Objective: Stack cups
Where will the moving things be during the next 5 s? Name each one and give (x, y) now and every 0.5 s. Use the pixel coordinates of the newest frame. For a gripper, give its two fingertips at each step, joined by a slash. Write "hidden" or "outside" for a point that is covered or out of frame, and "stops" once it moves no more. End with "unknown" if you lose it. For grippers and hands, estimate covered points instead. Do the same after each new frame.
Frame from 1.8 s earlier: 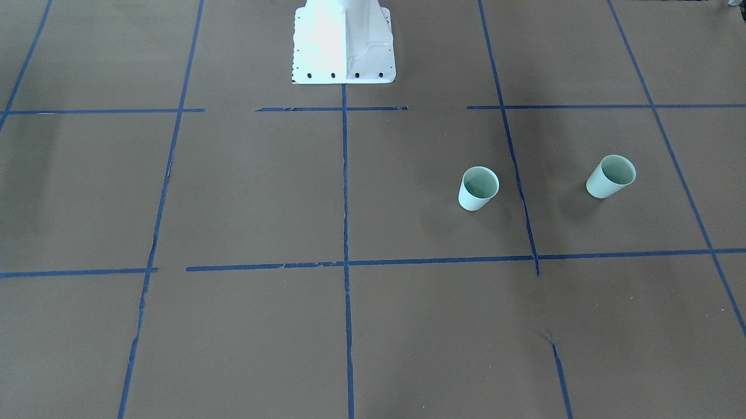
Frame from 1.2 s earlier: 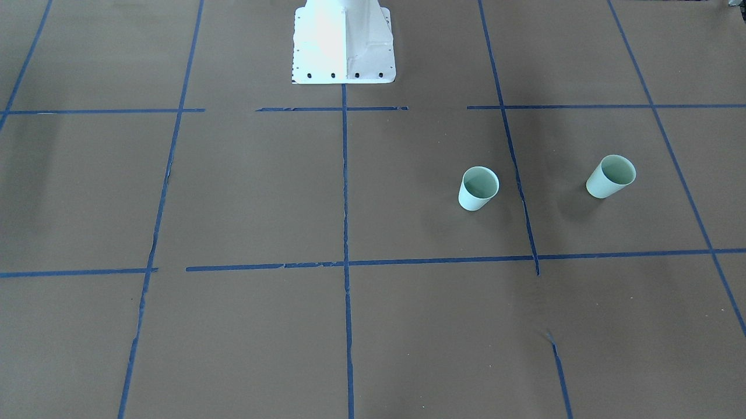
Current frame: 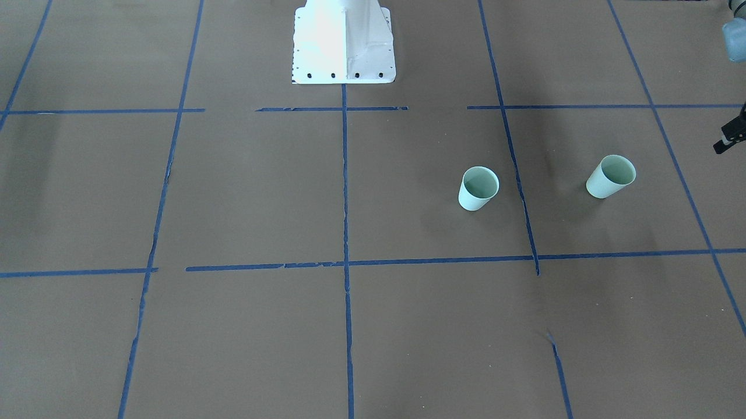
mint green cup: (611, 176) (611, 176) (611, 176) (611, 176) (611, 176) (591, 165) (569, 155) (524, 158) (485, 162) (483, 171) (481, 180)
robot's left gripper: outside/(717, 150) (685, 160)/(650, 163) (652, 160)/(618, 163) (647, 164)/(615, 167) (632, 171)/(619, 172) (621, 157)/(620, 157) (583, 149)/(582, 149) (511, 150)/(511, 151) (500, 155)/(499, 155) (504, 163)/(503, 164) (504, 163)/(503, 163)

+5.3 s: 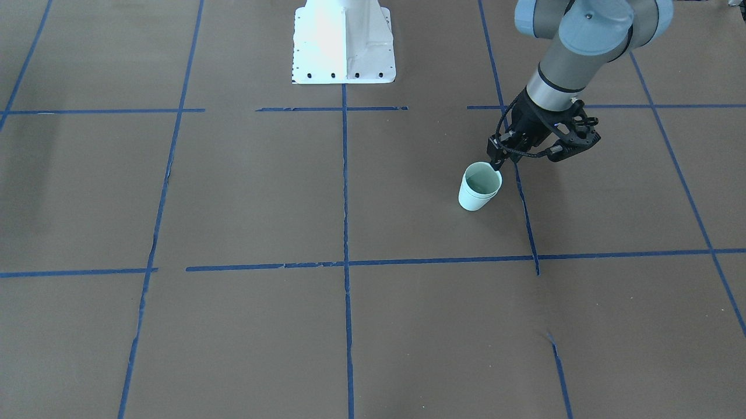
robot's left gripper: (509, 161)/(497, 165) (535, 152)/(498, 160) (647, 155)/(603, 155) outside outside outside outside outside outside outside outside

